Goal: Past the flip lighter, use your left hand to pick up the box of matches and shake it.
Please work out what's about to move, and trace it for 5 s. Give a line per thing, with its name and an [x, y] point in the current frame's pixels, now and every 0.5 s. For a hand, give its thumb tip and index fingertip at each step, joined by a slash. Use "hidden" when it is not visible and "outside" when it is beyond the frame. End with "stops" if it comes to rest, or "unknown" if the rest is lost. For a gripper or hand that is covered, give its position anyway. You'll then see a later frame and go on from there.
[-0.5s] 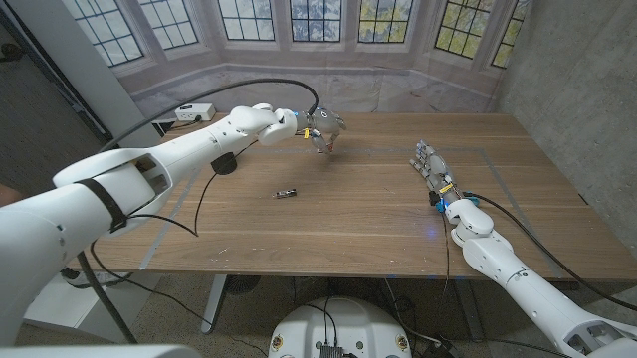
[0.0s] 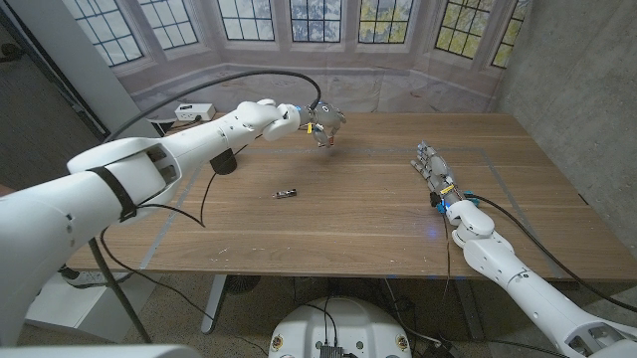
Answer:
small matchbox: [328, 143] [333, 147] [337, 151] [341, 156] [343, 165] [345, 171] [345, 176] [342, 170] [338, 160] [333, 152] [330, 145]
left robot hand: [325, 146]/[331, 141] [330, 150]/[335, 145] [334, 155]/[339, 149] [338, 160]/[343, 154] [341, 168]/[346, 162] [342, 175]/[347, 169] [342, 180]/[347, 174] [339, 174]/[344, 167] [335, 163]/[340, 157] [330, 155]/[335, 150] [327, 149]/[332, 143]
right robot hand: [411, 162]/[418, 151] [412, 162]/[419, 152] [412, 162]/[419, 152] [413, 162]/[420, 152] [413, 163]/[421, 152] [412, 163]/[420, 152] [410, 163]/[417, 152] [410, 163]/[418, 152] [411, 156]/[418, 145] [408, 148]/[416, 136] [407, 143]/[414, 132]

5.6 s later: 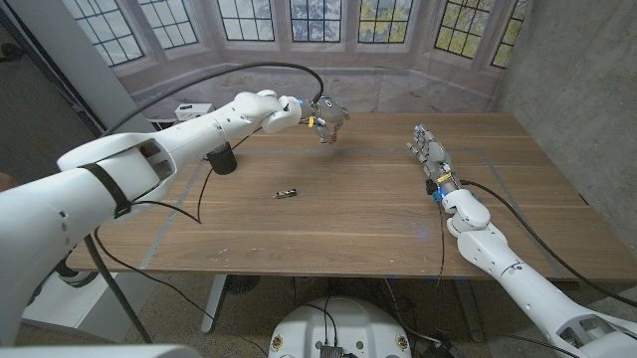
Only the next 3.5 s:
small matchbox: [331, 138] [337, 144] [343, 154] [346, 163] stops
left robot hand: [328, 141]/[333, 136] [334, 148]/[339, 142] [340, 158]/[345, 152] [343, 167]/[348, 161] stops

